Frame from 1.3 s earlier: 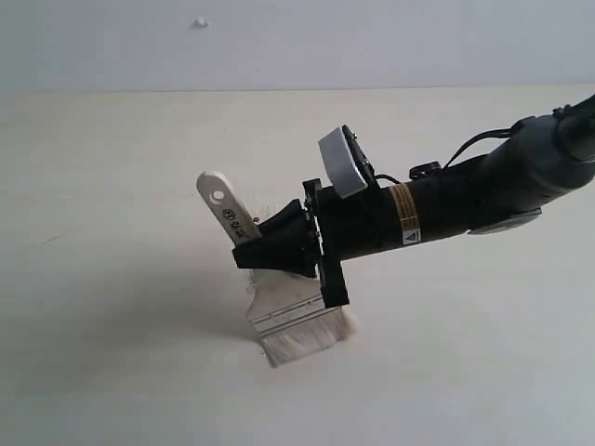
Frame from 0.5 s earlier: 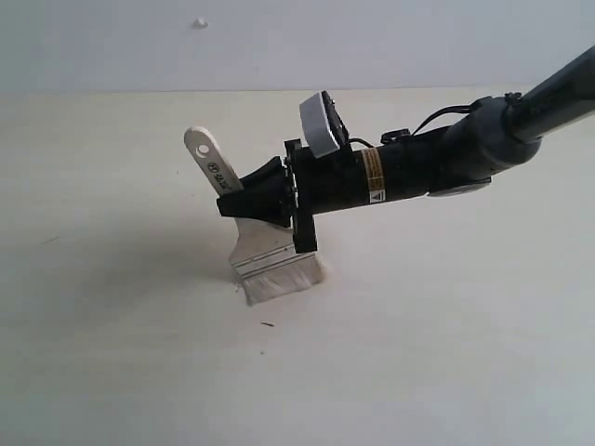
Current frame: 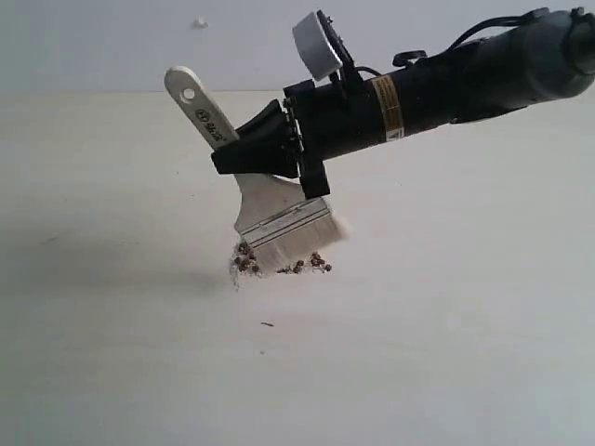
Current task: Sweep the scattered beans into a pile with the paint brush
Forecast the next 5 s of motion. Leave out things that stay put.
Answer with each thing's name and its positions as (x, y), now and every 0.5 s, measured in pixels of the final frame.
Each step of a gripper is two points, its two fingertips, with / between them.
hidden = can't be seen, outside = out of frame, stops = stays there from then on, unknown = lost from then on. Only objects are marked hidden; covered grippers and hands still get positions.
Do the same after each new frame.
white wooden paint brush: (259, 179) (292, 183) (325, 187) (358, 190) (317, 196) (290, 191) (293, 163) (302, 126) (281, 119) (155, 213) (200, 142)
robot's right gripper: (215, 165)/(215, 157) (293, 107)/(299, 103) (398, 136)/(410, 133) (357, 154)/(368, 151) (308, 162)/(318, 159) (277, 157)/(287, 154) (277, 116)/(288, 113) (329, 85)/(340, 82) (232, 99)/(243, 94) (11, 181)/(17, 164) (145, 118)/(146, 102)

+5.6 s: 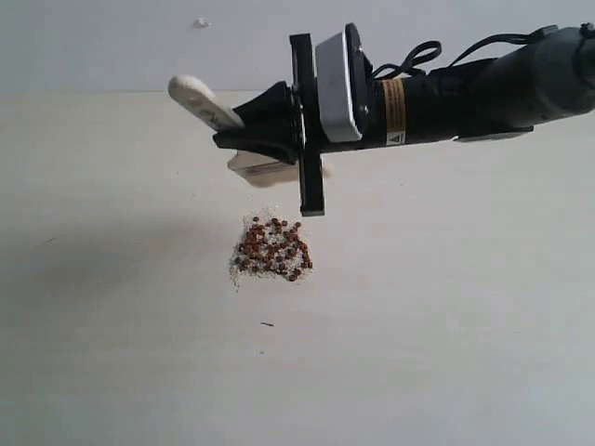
white wooden paint brush: (246, 139) (240, 167) (243, 176) (245, 184) (244, 170) (238, 152) (238, 158) (238, 164) (214, 181) (184, 200) (153, 219)
robot's right gripper: (214, 140)/(214, 127) (216, 169)/(215, 157) (212, 173)/(210, 163) (214, 187)/(213, 177) (211, 169)/(210, 159) (207, 153)/(206, 142) (218, 151)/(218, 141) (207, 161)/(207, 151) (176, 187)/(174, 177) (168, 154)/(165, 142) (103, 206)/(107, 197)

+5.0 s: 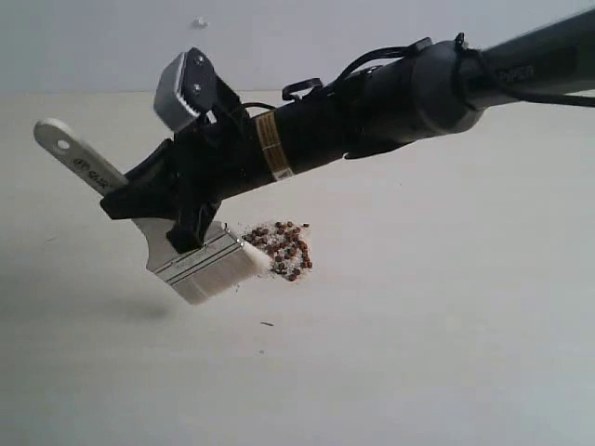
white wooden paint brush: (153, 219) (184, 179) (210, 183) (220, 196) (237, 205) (258, 189) (260, 142) (291, 107) (433, 191) (440, 248) (396, 260)
robot's right gripper: (103, 206)/(107, 197) (145, 142)/(155, 138) (177, 136)/(187, 132) (197, 160)/(206, 157) (225, 166)/(234, 165) (247, 156)/(256, 155) (198, 95)/(208, 93) (255, 51)/(267, 47) (434, 131)/(446, 131) (381, 208)/(389, 212) (369, 213)/(377, 218)

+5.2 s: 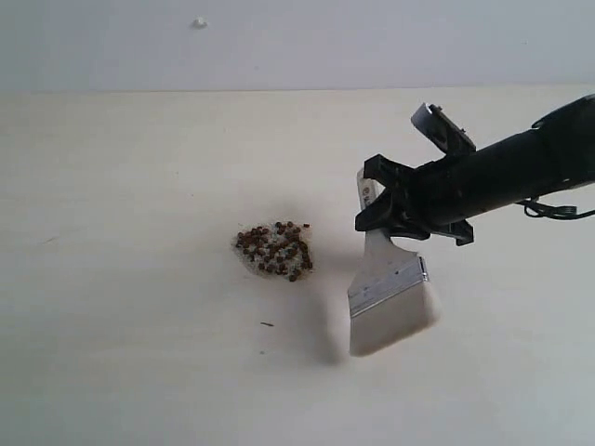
white wooden paint brush: (389, 267) (379, 275) (383, 279) (381, 286) stops
robot's right gripper: (357, 226)/(364, 230) (351, 236)/(358, 241) (350, 232)/(369, 244) (404, 173)/(430, 180) (570, 149)/(570, 149) outside outside outside outside outside outside

